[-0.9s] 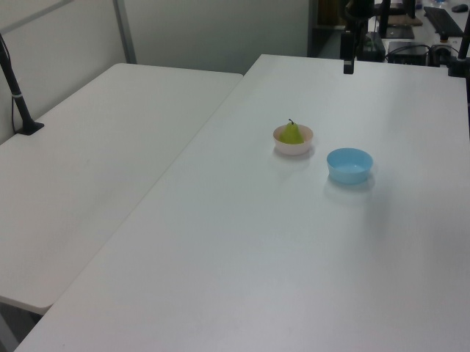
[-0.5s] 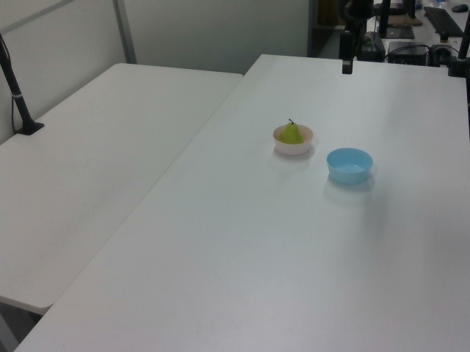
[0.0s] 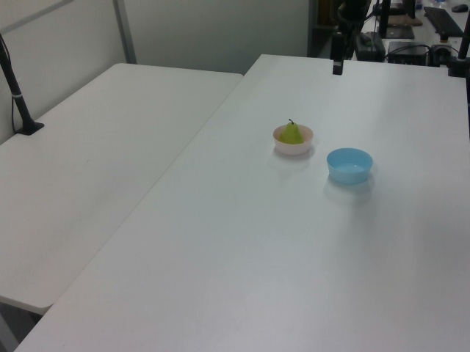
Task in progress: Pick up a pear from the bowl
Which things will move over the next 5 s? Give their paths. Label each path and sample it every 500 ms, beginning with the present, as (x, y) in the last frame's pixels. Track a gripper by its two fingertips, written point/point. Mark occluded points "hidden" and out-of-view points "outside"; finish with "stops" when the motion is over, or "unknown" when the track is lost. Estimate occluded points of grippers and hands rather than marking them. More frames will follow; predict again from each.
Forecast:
green pear: (292, 135) (292, 135) (292, 135) (292, 135) (292, 135) (290, 133) (290, 118) (302, 97) (307, 104) (309, 109) (309, 109)
gripper: (348, 57)/(338, 73) (324, 71)/(314, 87) (309, 102)/(299, 118) (299, 120)/(289, 135) (297, 128)/(289, 141) (295, 128)/(288, 139) (295, 110)/(288, 121) (308, 88)/(300, 98) (313, 94)/(306, 103) (317, 96)/(307, 109) (308, 79)/(296, 94)

